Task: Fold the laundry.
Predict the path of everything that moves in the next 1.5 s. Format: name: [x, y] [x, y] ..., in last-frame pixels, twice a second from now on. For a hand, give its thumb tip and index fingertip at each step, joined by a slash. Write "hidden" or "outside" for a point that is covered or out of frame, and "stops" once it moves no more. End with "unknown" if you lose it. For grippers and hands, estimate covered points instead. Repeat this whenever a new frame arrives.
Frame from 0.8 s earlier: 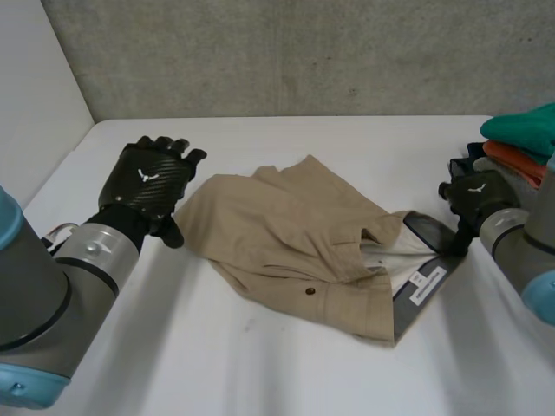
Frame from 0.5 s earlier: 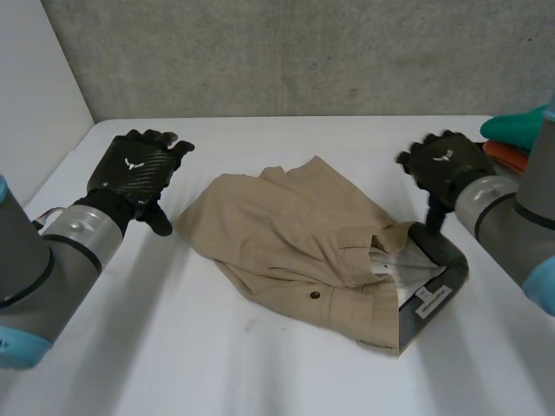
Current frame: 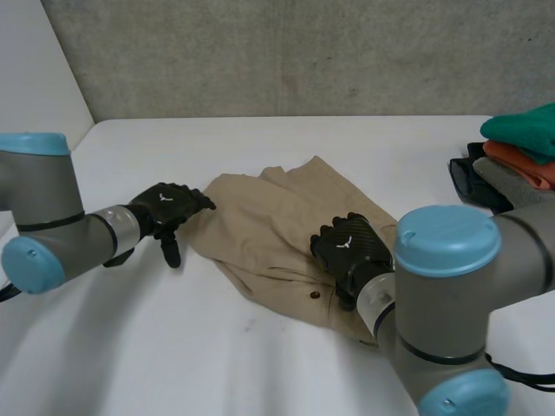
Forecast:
khaki shorts: [322, 251] [324, 250] [319, 212] [279, 163]
left black robot hand: [174, 263]/[213, 206] [194, 247]/[215, 211] [154, 145]/[160, 128] [118, 98]/[121, 75]
right black robot hand: [346, 306]/[315, 247] [347, 248]/[322, 202] [384, 169]/[360, 130] [407, 89]/[388, 52]

